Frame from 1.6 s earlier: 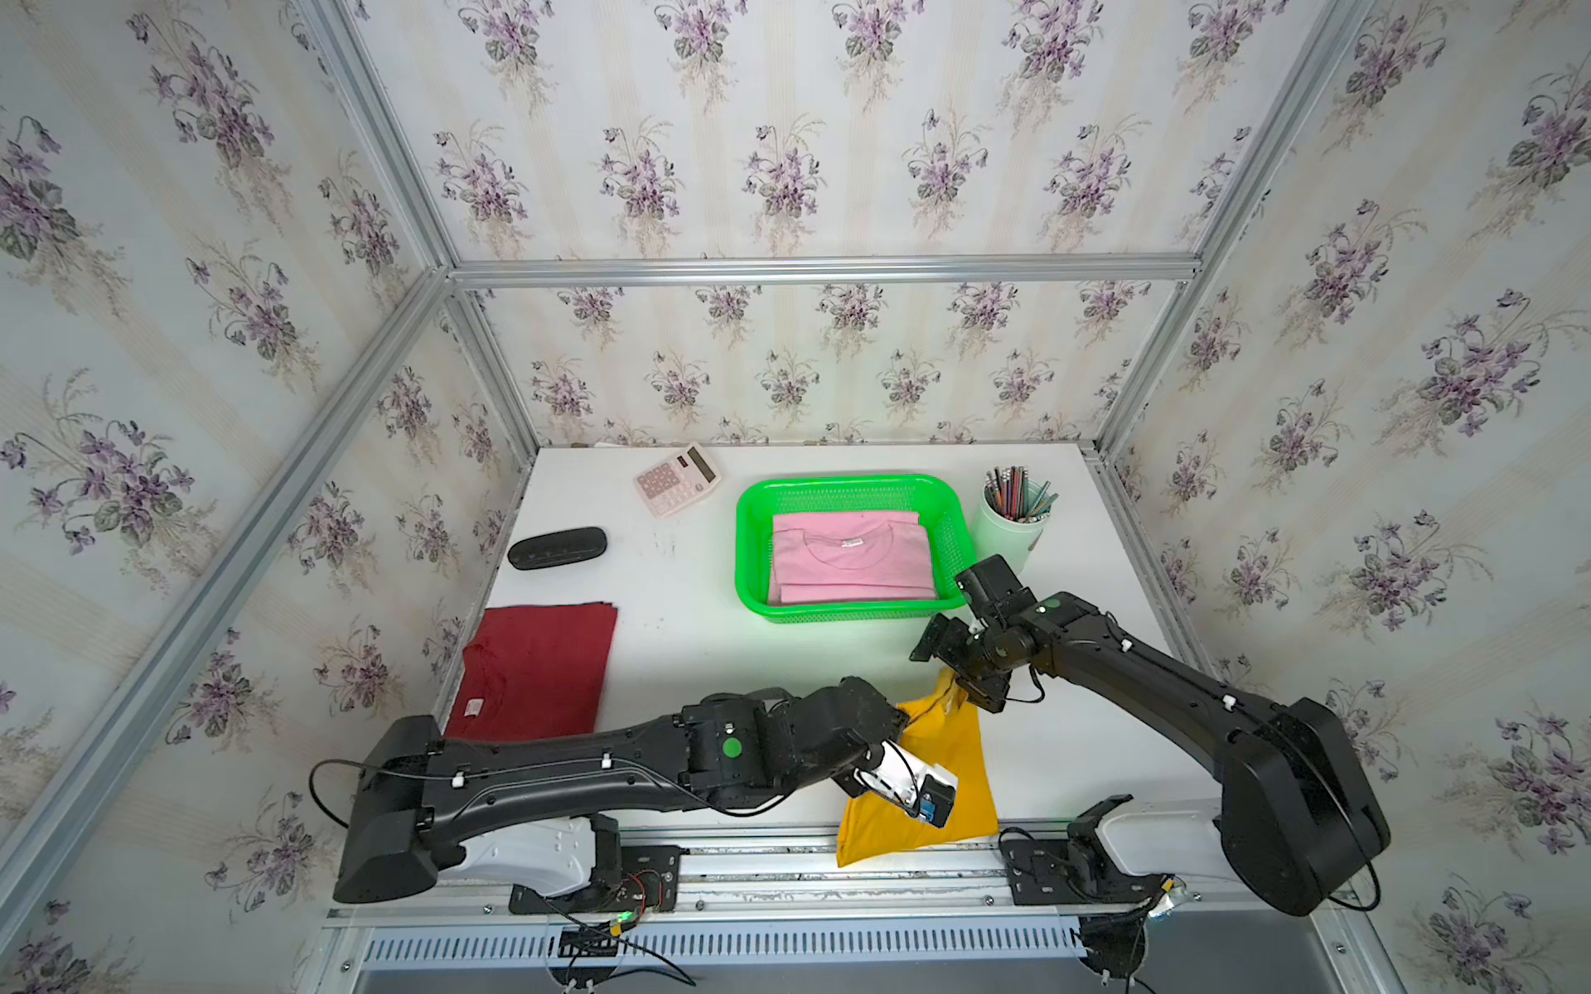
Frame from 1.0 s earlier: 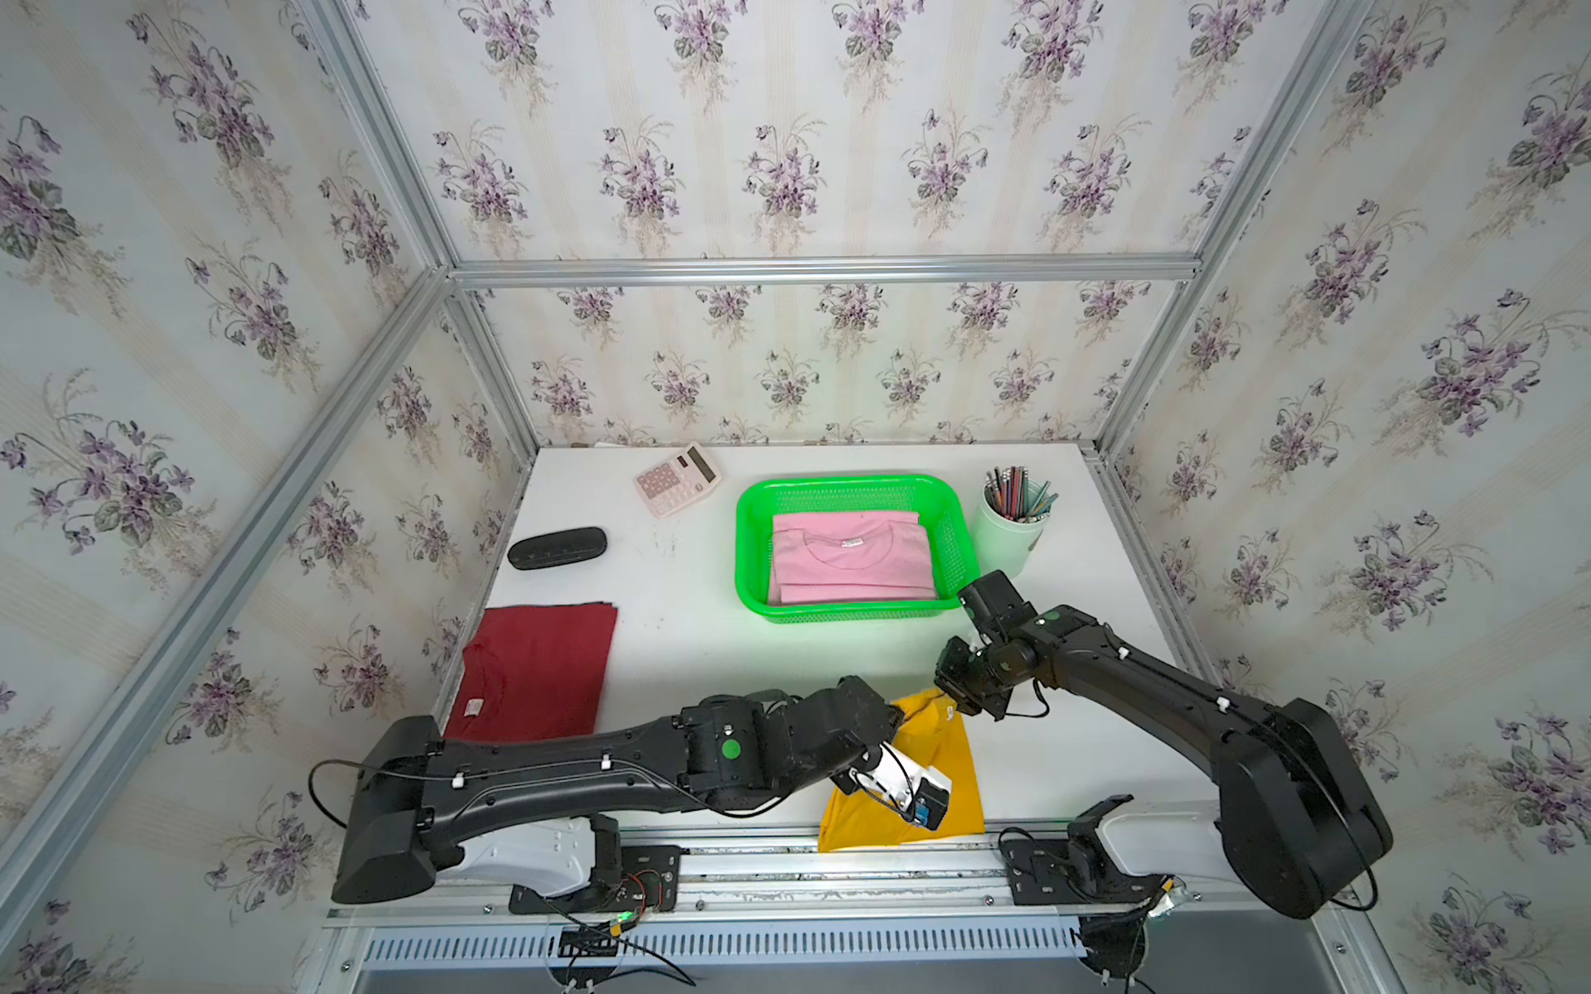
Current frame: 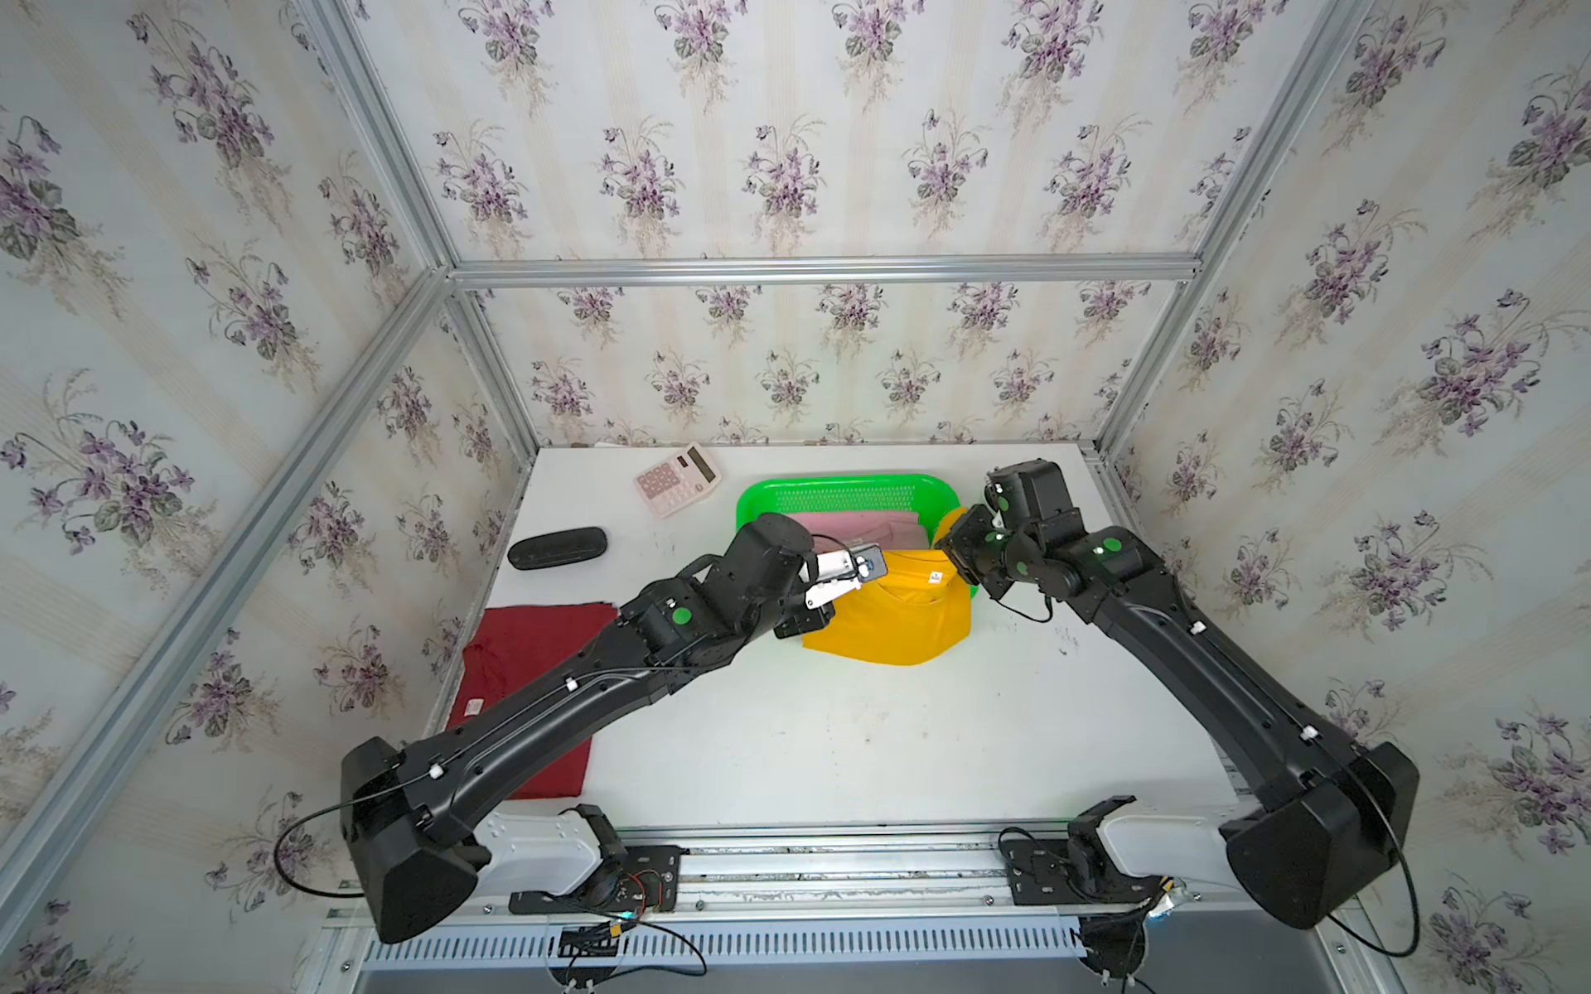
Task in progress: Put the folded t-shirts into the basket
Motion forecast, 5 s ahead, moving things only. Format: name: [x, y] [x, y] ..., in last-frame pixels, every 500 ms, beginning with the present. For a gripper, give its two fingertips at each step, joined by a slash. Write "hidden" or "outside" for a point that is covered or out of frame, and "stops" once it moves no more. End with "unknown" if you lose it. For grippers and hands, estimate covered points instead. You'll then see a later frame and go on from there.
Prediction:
yellow folded t-shirt: [892, 601] [886, 594] [879, 586] [871, 578] [862, 568] [857, 555] [852, 549] [848, 549] stops
robot's left gripper: [824, 563]/[826, 567] [811, 542]/[813, 545] [810, 535]/[811, 538] [797, 525]/[798, 527] [796, 521]/[797, 523] [797, 512]/[798, 514] [764, 508]/[770, 517] [744, 455]/[787, 487] [772, 556]/[797, 564] [775, 597]/[789, 606] [724, 522]/[758, 535]
robot's right gripper: [940, 545]/[943, 548] [926, 514]/[928, 518] [918, 512]/[920, 516] [901, 520]/[903, 523] [899, 529]/[901, 533] [900, 515]/[903, 521] [912, 484]/[929, 518] [905, 489]/[929, 515] [870, 555]/[894, 561] [892, 583]/[910, 587] [870, 523]/[889, 526]

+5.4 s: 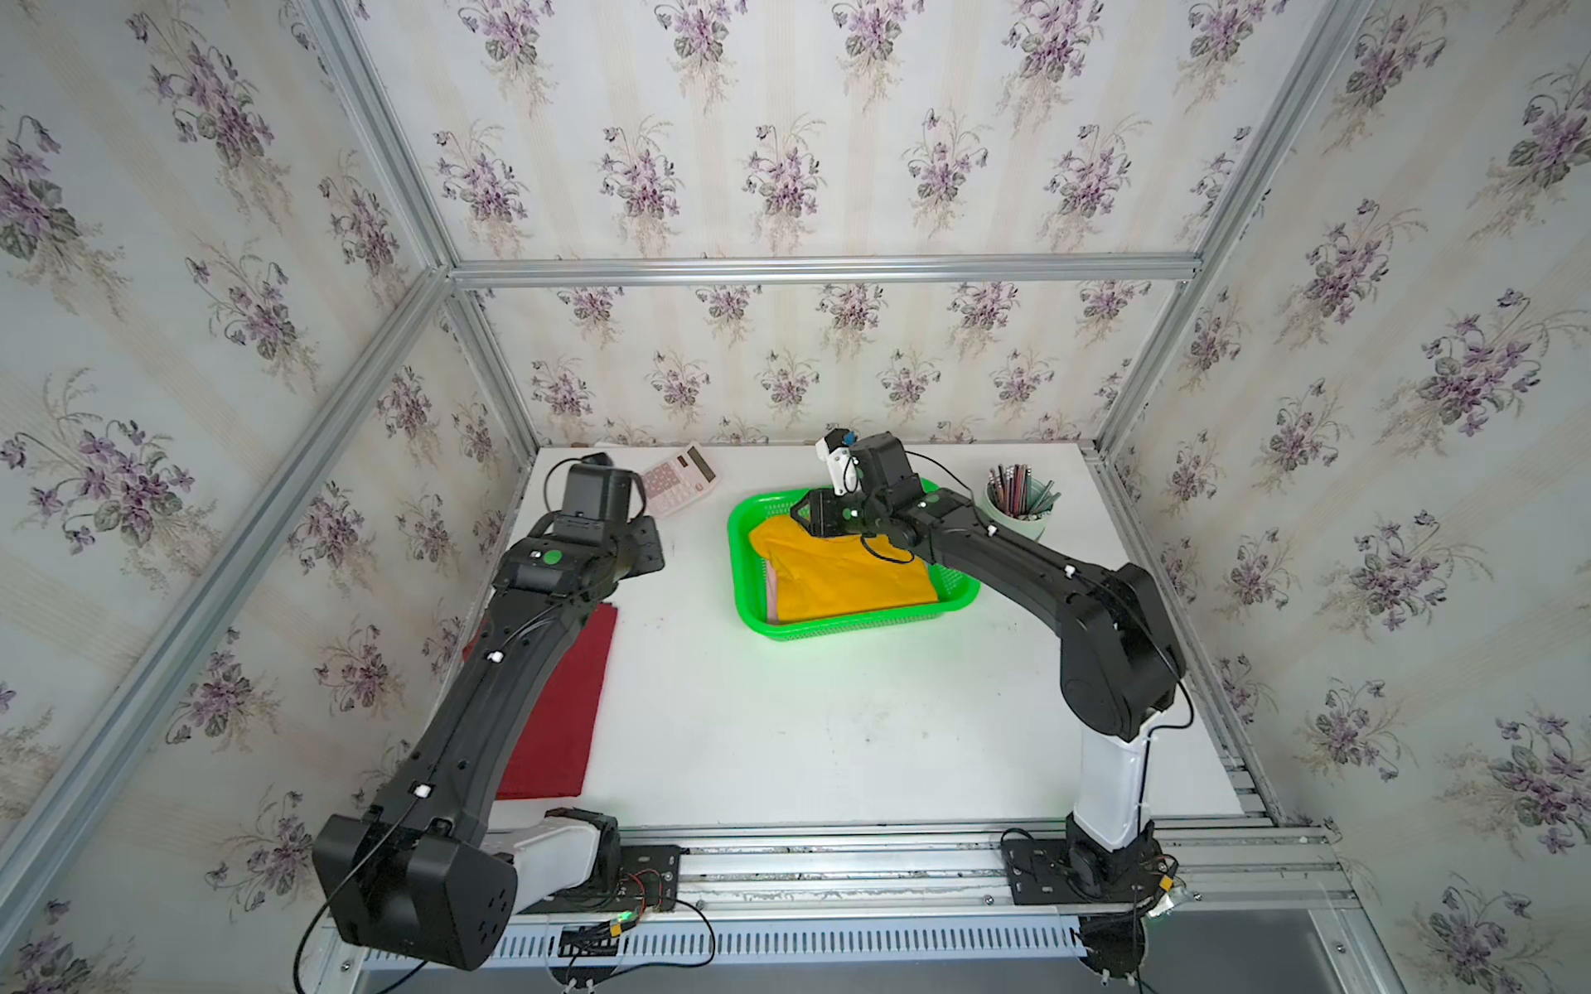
yellow folded t-shirt: [840, 564] [840, 564] [840, 564] [840, 563] [840, 562] [840, 558] [837, 536] [836, 519] stops
red folded t-shirt: [520, 703] [520, 703] [520, 703] [570, 701] [621, 700] [661, 698] [661, 698] [661, 698] [666, 699] [710, 714] [766, 733]
green plastic basket: [850, 557] [850, 557] [850, 557] [850, 557] [850, 557] [850, 553] [845, 531] [840, 514] stops
pink folded t-shirt: [845, 569] [845, 569] [845, 569] [845, 569] [845, 569] [845, 565] [841, 542] [838, 527] stops
robot's left gripper: [620, 546]/[650, 539] [559, 635]/[586, 616] [550, 688]/[564, 673] [567, 736]/[570, 732] [622, 726]/[626, 723] [660, 721]/[680, 712] [563, 739]/[593, 709] [553, 760]/[579, 726] [550, 767]/[573, 732] [570, 745]/[594, 713] [640, 695]/[672, 671]
robot's right gripper: [793, 511]/[812, 510] [777, 524]/[799, 522] [779, 517]/[805, 513] [791, 524]/[816, 515] [798, 583]/[822, 569] [827, 651]/[845, 640] [790, 589]/[809, 582] [757, 637]/[773, 622] [746, 654]/[763, 638] [818, 700]/[821, 698] [844, 760]/[865, 746]

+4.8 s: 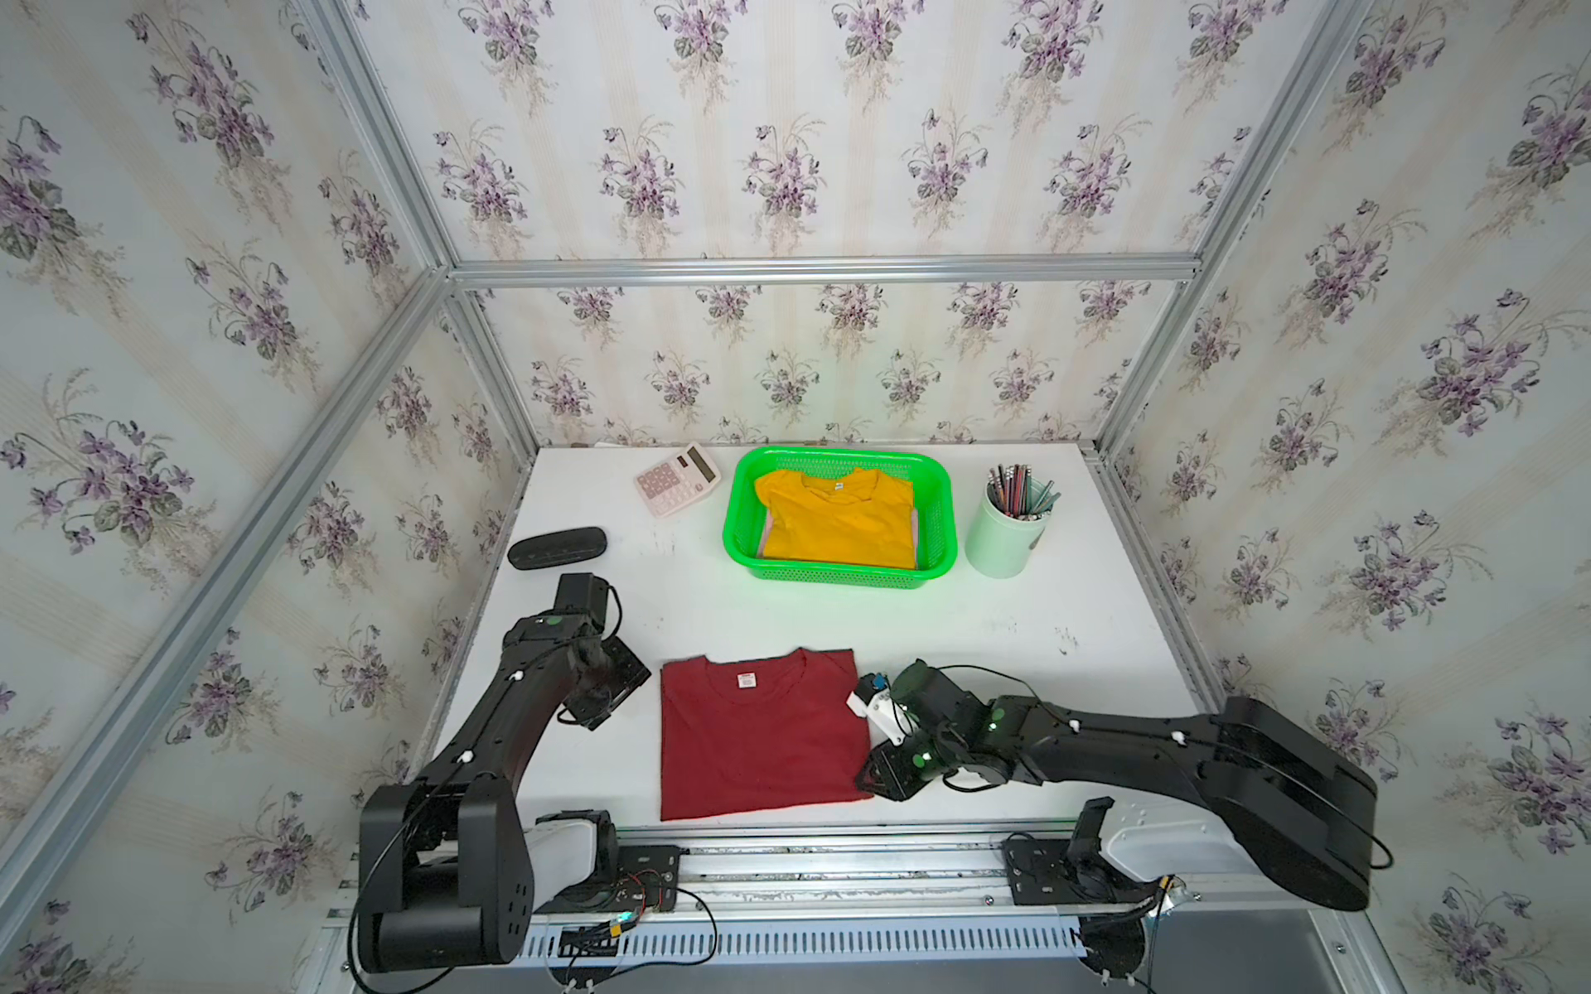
red folded t-shirt: [766, 733] [766, 733] [766, 733] [771, 721] [789, 596] [813, 552] [838, 527] stops
robot's left gripper: [609, 712]/[639, 683] [666, 682]/[698, 661] [672, 690]/[700, 673] [695, 662]/[697, 661] [700, 564]/[702, 564] [761, 467]/[763, 467] [779, 471]/[781, 471] [774, 472]/[775, 471] [760, 461]/[780, 458] [739, 427]/[767, 428] [795, 513]/[804, 518]
robot's right gripper: [857, 783]/[867, 777] [845, 696]/[869, 691] [833, 675]/[854, 670] [832, 657]/[834, 657] [851, 567]/[853, 566] [902, 481]/[904, 480] [908, 481]/[910, 481] [904, 466]/[906, 466] [914, 450]/[930, 454] [892, 451]/[904, 453] [849, 531]/[851, 531]

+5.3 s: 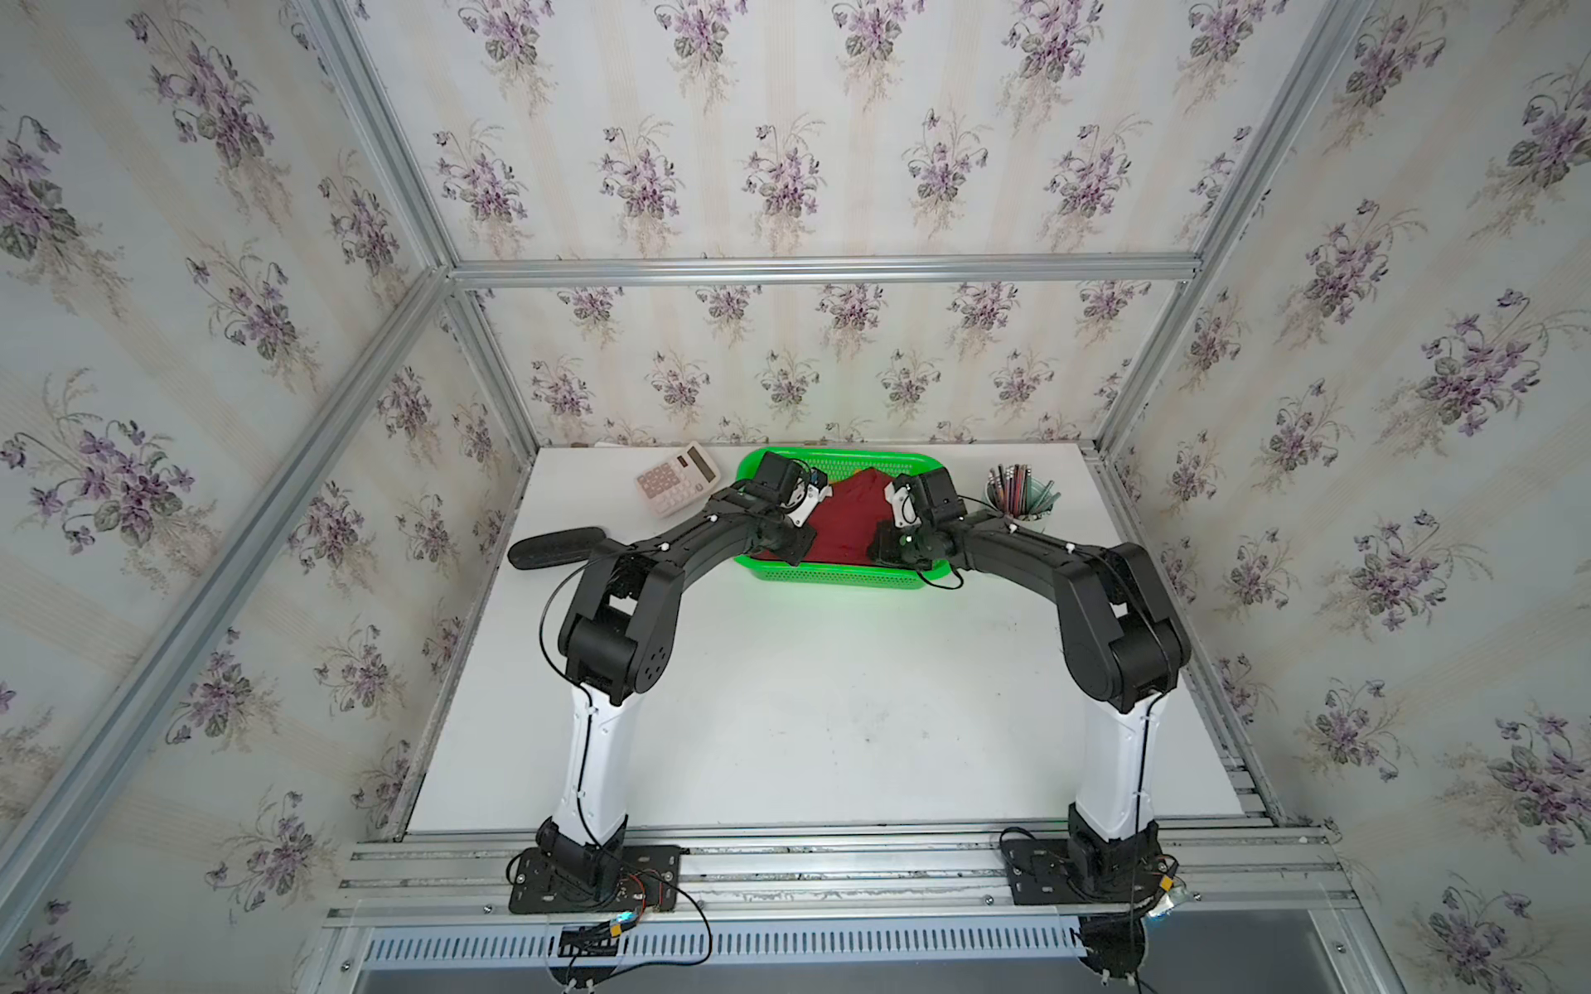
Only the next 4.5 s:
robot's left gripper: [797, 541]/[801, 544] [772, 562]/[782, 567] [747, 519]/[765, 523] [659, 525]/[694, 521] [594, 567]/[647, 553] [602, 587]/[660, 592] [598, 582]/[658, 582] stops
robot's right gripper: [872, 552]/[872, 552] [892, 536]/[895, 537] [838, 513]/[843, 514] [842, 557]/[846, 558] [880, 492]/[914, 489] [980, 607]/[1046, 606] [996, 587]/[1060, 584] [1011, 565]/[1071, 569] stops

